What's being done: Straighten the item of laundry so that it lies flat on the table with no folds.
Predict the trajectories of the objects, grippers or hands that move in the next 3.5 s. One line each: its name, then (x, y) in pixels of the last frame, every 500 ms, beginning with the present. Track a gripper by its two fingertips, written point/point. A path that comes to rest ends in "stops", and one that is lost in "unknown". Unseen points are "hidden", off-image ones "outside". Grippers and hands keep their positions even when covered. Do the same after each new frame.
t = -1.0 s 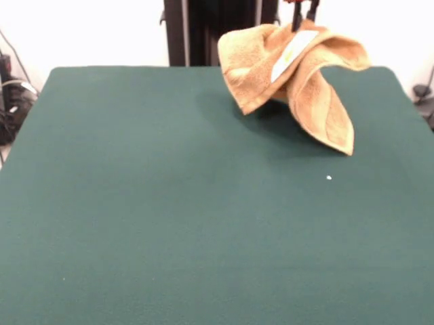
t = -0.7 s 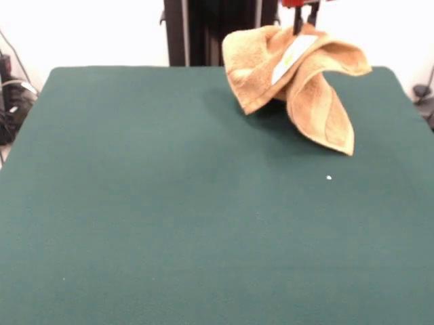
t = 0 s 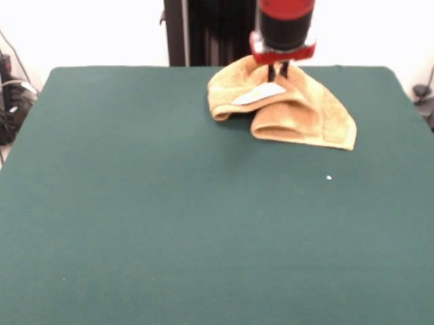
orange towel: (283, 104) (280, 108) (271, 109) (260, 108) (256, 108) stops
gripper: (280, 86)/(279, 86) (268, 102)/(267, 102) (245, 115)/(245, 115) (236, 121)/(236, 121) (230, 124)/(230, 124) (232, 125)/(231, 126) (240, 125)/(218, 128) (240, 125)/(218, 128)

